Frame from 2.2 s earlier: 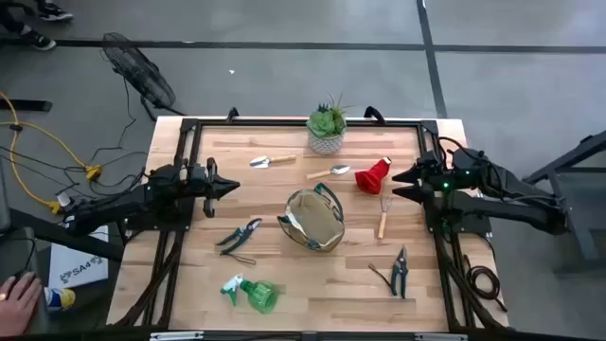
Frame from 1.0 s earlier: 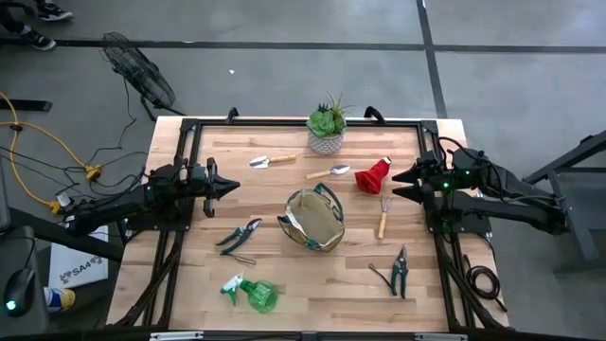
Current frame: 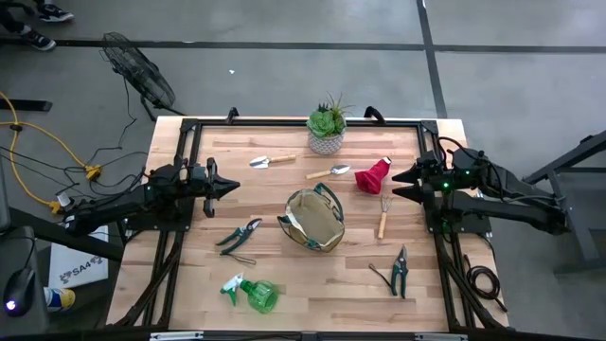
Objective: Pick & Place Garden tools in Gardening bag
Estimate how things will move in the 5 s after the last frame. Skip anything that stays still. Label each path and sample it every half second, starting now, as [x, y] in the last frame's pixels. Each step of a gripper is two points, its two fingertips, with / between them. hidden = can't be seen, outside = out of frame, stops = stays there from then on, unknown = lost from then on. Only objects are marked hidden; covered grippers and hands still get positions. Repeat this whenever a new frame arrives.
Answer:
robot's right gripper: [391, 191]/[391, 180] [392, 193]/[391, 178] [392, 187]/[390, 178] [386, 200]/[384, 194] [366, 224]/[371, 218] [367, 258]/[380, 247] [371, 278]/[386, 267] [371, 276]/[384, 262] [367, 274]/[381, 261] stops

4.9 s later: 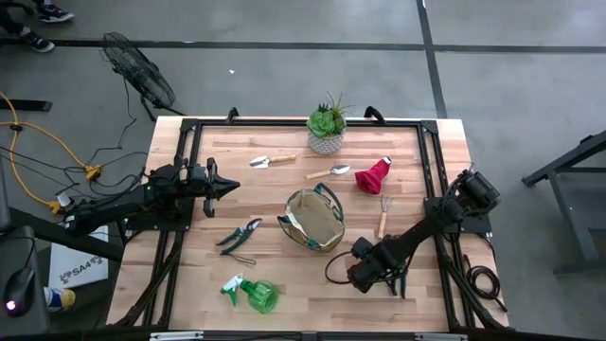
teal-handled pruning snips: [400, 273] [400, 273] [400, 273] [399, 273] [398, 272] hidden [347, 245] [344, 246] [340, 247] [345, 238] [336, 236]
robot's right gripper: [366, 274]/[377, 260] [372, 272]/[378, 265] [376, 271]/[378, 268] [373, 267]/[373, 267] [364, 260]/[364, 260] [359, 242]/[359, 242] [354, 230]/[354, 229] [355, 229]/[355, 229] [348, 234]/[348, 234] [343, 228]/[343, 228] [335, 219]/[336, 219]

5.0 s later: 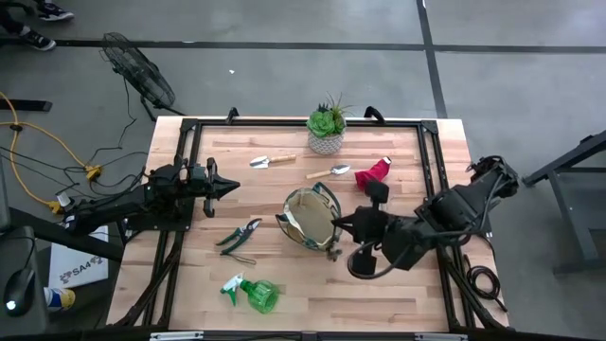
beige and green gardening bag: [311, 217] [310, 215] [310, 215] [310, 215] [310, 215] [310, 215] [309, 214] [309, 213] [302, 205] stops
robot's right gripper: [336, 220]/[336, 220] [336, 215]/[336, 215] [336, 217]/[337, 216] [328, 228]/[328, 227] [330, 218]/[330, 218] [336, 213]/[336, 213] [330, 207]/[331, 207] [331, 203]/[331, 203] [320, 198]/[320, 198] [323, 192]/[323, 192] [322, 192]/[324, 191]

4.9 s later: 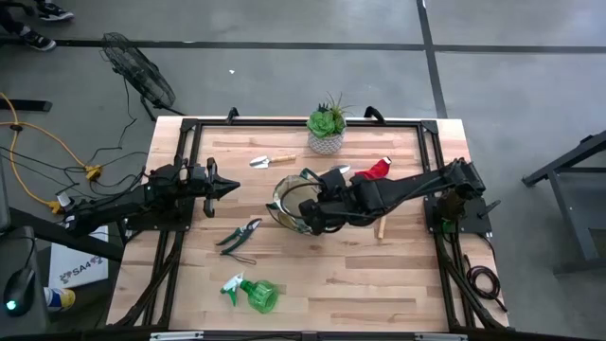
small wooden-handled rake: [383, 217] [383, 217] [383, 217] [383, 217] [383, 217] [383, 217] [383, 217] [376, 211] [366, 202] [356, 193] [339, 192]
robot's right gripper: [323, 191]/[323, 191] [316, 186]/[329, 181] [350, 183]/[367, 180] [376, 213]/[393, 213] [379, 217]/[395, 218] [376, 216]/[391, 218] [377, 217]/[386, 218] [380, 220]/[383, 220] [374, 227]/[377, 227] [349, 204]/[350, 204] [341, 191]/[341, 191]

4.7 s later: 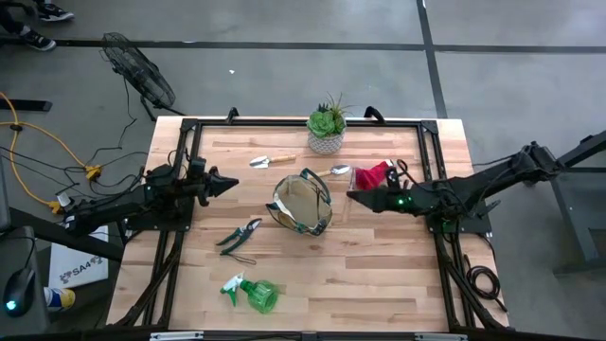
small wooden-handled rake: [352, 189] [330, 193] [308, 197] [301, 176] [304, 165] [305, 164] [305, 165] [304, 168] [304, 170] [304, 170] [301, 164]
robot's left gripper: [239, 184]/[239, 184] [228, 182]/[228, 183] [245, 185]/[244, 186] [268, 175]/[263, 186] [291, 165]/[287, 177] [303, 180]/[298, 187] [306, 189]/[300, 194] stops
robot's right gripper: [347, 194]/[347, 194] [333, 193]/[333, 194] [305, 194]/[305, 195] [300, 172]/[301, 173] [302, 162]/[303, 163] [303, 161]/[303, 162] [302, 165]/[303, 167] [302, 170]/[302, 172] stops

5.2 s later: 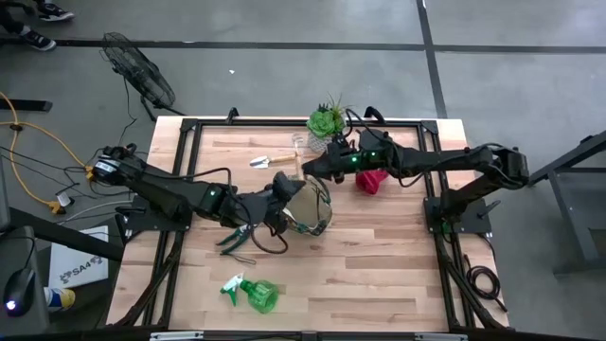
small wooden-handled rake: [299, 161] [276, 170] [269, 211] [260, 239] [277, 227] [285, 217] [287, 216] [288, 217] stops
robot's left gripper: [303, 182]/[302, 184] [277, 181]/[279, 185] [260, 212]/[262, 217] [264, 237]/[265, 241] [284, 222]/[284, 227] [293, 210]/[293, 214] [296, 210]/[296, 214] stops
robot's right gripper: [303, 166]/[305, 170] [324, 152]/[325, 154] [342, 147]/[344, 147] stops

